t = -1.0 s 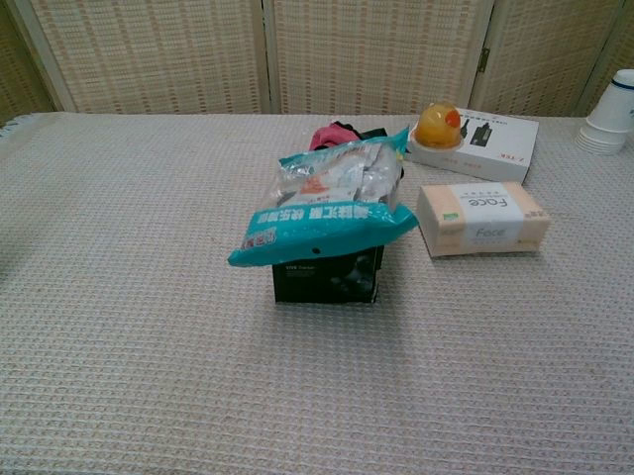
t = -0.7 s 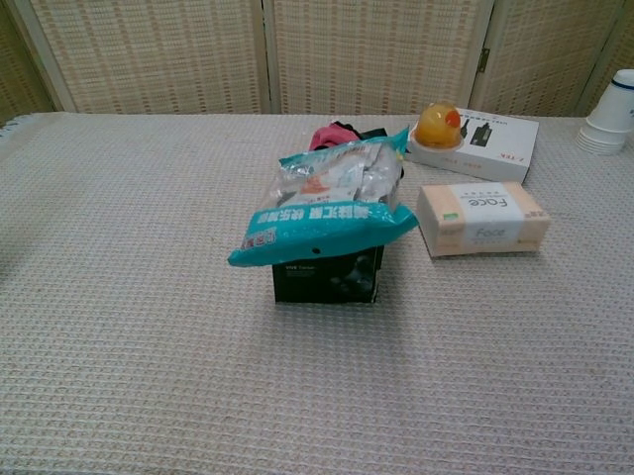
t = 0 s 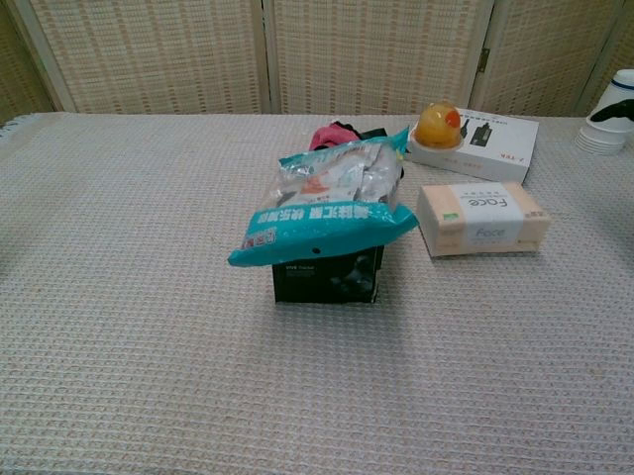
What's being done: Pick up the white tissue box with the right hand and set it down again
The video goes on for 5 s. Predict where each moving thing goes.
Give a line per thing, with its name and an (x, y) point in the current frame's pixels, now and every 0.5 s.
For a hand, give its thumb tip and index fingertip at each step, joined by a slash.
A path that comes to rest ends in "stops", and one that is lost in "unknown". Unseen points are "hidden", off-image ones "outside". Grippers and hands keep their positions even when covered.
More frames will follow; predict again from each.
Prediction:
white and peach tissue pack: (482, 218) (482, 218) (482, 218) (482, 216) (479, 201) (496, 159) (554, 159) (546, 202) (563, 215) (600, 223) (608, 228)
right robot hand: (632, 193)/(590, 119) (482, 203)/(437, 130) (454, 236)/(407, 169) (453, 236)/(414, 186) (449, 216)/(419, 169) (476, 151)/(461, 105) (559, 131)/(539, 95) (550, 180)/(527, 141) (566, 202)/(550, 153) (609, 215)/(587, 160) (620, 225)/(584, 166)

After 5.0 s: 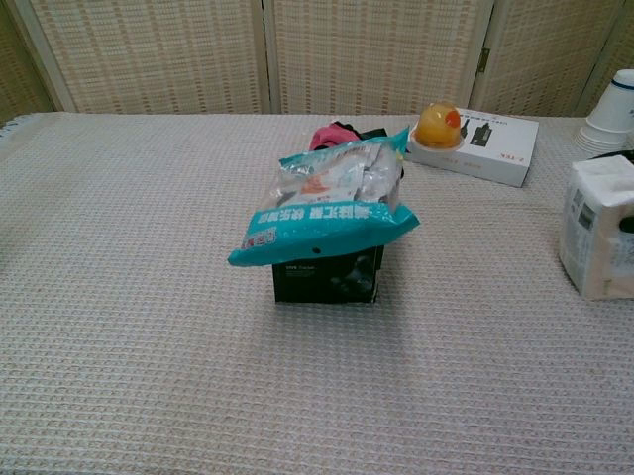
white and peach tissue pack: (608, 228) (618, 227) (618, 227) (618, 227) (618, 227) (618, 227) (615, 224) (582, 183) (524, 158) (459, 191) (480, 209)
right robot hand: (620, 225)/(584, 166) (632, 228)/(603, 161) outside outside (632, 208)/(595, 141) (632, 208)/(596, 145) (632, 204)/(600, 154) (609, 166)/(579, 120) (558, 149)/(543, 105) (494, 184)/(478, 142) (521, 217)/(498, 164)

